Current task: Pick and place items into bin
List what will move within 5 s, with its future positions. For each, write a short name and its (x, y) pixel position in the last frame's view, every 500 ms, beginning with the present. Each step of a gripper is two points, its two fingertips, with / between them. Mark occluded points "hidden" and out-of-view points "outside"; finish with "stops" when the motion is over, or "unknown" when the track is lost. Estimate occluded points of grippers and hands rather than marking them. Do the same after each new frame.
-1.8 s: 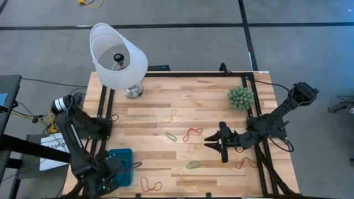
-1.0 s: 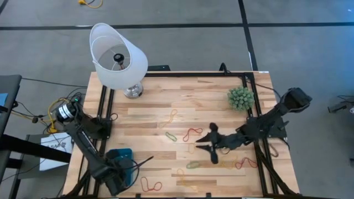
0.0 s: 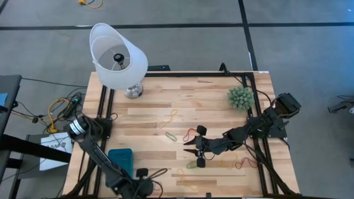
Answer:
robot's left gripper: (151, 191)/(151, 195) (152, 190)/(151, 194) (150, 186)/(150, 189) (152, 185)/(152, 189) (152, 187)/(152, 190) (143, 182)/(143, 182) (121, 174)/(121, 174) (120, 172)/(120, 173) (121, 167)/(122, 170) (130, 153)/(131, 156) (128, 148)/(129, 152)
robot's right gripper: (184, 149)/(184, 145) (184, 149)/(184, 145) (184, 149)/(184, 145) (184, 149)/(184, 145) (184, 149)/(184, 145) (184, 149)/(184, 145) (184, 148)/(184, 144) (183, 143)/(184, 137) (187, 139)/(188, 132) (191, 133)/(192, 127) (190, 132)/(190, 128)

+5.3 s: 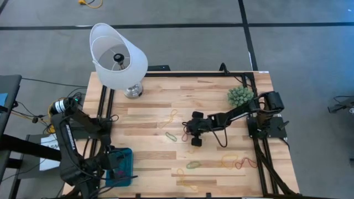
red rubber band: (190, 133) (165, 143) (129, 169) (121, 175) stops
robot's left gripper: (128, 148)/(129, 152) (130, 145)/(131, 149) (126, 128)/(128, 132) stops
robot's right gripper: (189, 132)/(189, 131) (166, 142)/(166, 142) (129, 166)/(129, 166) (124, 162)/(124, 162) (126, 174)/(125, 171) (131, 174)/(129, 167) (176, 160)/(173, 154) (211, 156)/(209, 151) (233, 160)/(232, 156) (242, 162)/(243, 159) (245, 160)/(246, 156)

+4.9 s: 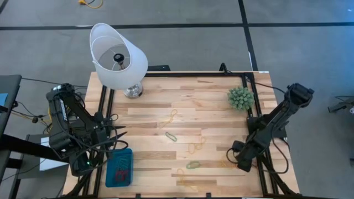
red rubber band: (246, 163) (246, 163) hidden (175, 164) (137, 172) (125, 173) (123, 173) (122, 172) (123, 174) stops
robot's left gripper: (126, 127)/(127, 131) (126, 127)/(127, 131) (126, 128)/(127, 132) (126, 127)/(127, 132) (125, 131)/(126, 136) (126, 127)/(127, 131) (126, 127)/(127, 131) (126, 127)/(127, 131) (126, 128)/(127, 132) (126, 128)/(127, 132) (130, 119)/(131, 122)
robot's right gripper: (245, 161)/(246, 157) (245, 159)/(247, 155) (237, 157)/(237, 157) (190, 153)/(190, 153) (141, 160)/(141, 160) (121, 166)/(121, 166) (118, 163)/(118, 163) (118, 162)/(118, 161) (122, 172)/(120, 164) (142, 176)/(137, 173) (182, 149)/(181, 145)

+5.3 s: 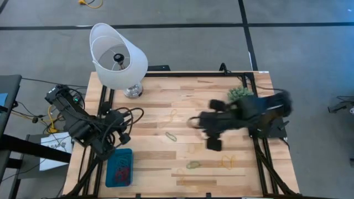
yellow rubber band: (226, 163) (226, 163) (226, 163) hidden hidden hidden (168, 167) (150, 165) (128, 163) (124, 162) (125, 161)
robot's left gripper: (131, 114)/(133, 118) (131, 120)/(133, 123) (137, 122)/(138, 125) (137, 122)/(139, 125) (137, 122)/(139, 125) (137, 122)/(139, 125) (138, 120)/(140, 123) (132, 105)/(134, 108) (130, 105)/(133, 108) (130, 107)/(132, 110) (125, 103)/(128, 106)
robot's right gripper: (203, 132)/(204, 127) (227, 142)/(228, 137) (232, 159)/(233, 155) (232, 161)/(233, 157) (232, 161)/(233, 157) (229, 159)/(229, 159) (177, 162)/(177, 162) (138, 154)/(138, 154) (122, 158)/(122, 157) (127, 157)/(127, 150) (165, 139)/(164, 132)

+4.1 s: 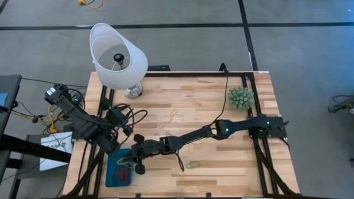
robot's left gripper: (130, 105)/(133, 108) (130, 107)/(132, 110) (125, 104)/(128, 107) (138, 119)/(140, 122) (155, 121)/(156, 124) (164, 123)/(165, 125) (169, 120)/(170, 123) (169, 119)/(170, 122) (169, 119)/(170, 122) (167, 123)/(167, 123) (135, 145)/(135, 145)
robot's right gripper: (123, 159)/(123, 157) (132, 156)/(132, 149) (174, 136)/(174, 128) (204, 139)/(205, 132) (216, 134)/(217, 130) (204, 136)/(205, 132) stops

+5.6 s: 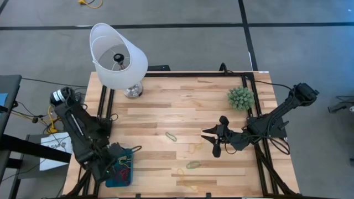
yellow rubber band: (197, 146) (197, 146) (197, 146) (197, 146) (197, 146) (188, 148) (160, 153) (120, 158) (118, 158) (120, 158) (122, 157)
robot's left gripper: (117, 160)/(117, 160) (121, 154)/(122, 157) (123, 147)/(124, 152) (129, 142)/(131, 147) (130, 141)/(131, 147) (130, 141)/(131, 147) (135, 128)/(137, 134) (132, 117)/(135, 122) stops
robot's right gripper: (201, 135)/(202, 131) (201, 135)/(202, 131) (202, 134)/(203, 130) (198, 147)/(199, 143) (198, 150)/(199, 146) (197, 148)/(197, 148) (160, 151)/(160, 151) (125, 155)/(125, 155) (117, 152)/(117, 152) (119, 155)/(119, 155) (122, 156)/(122, 150)

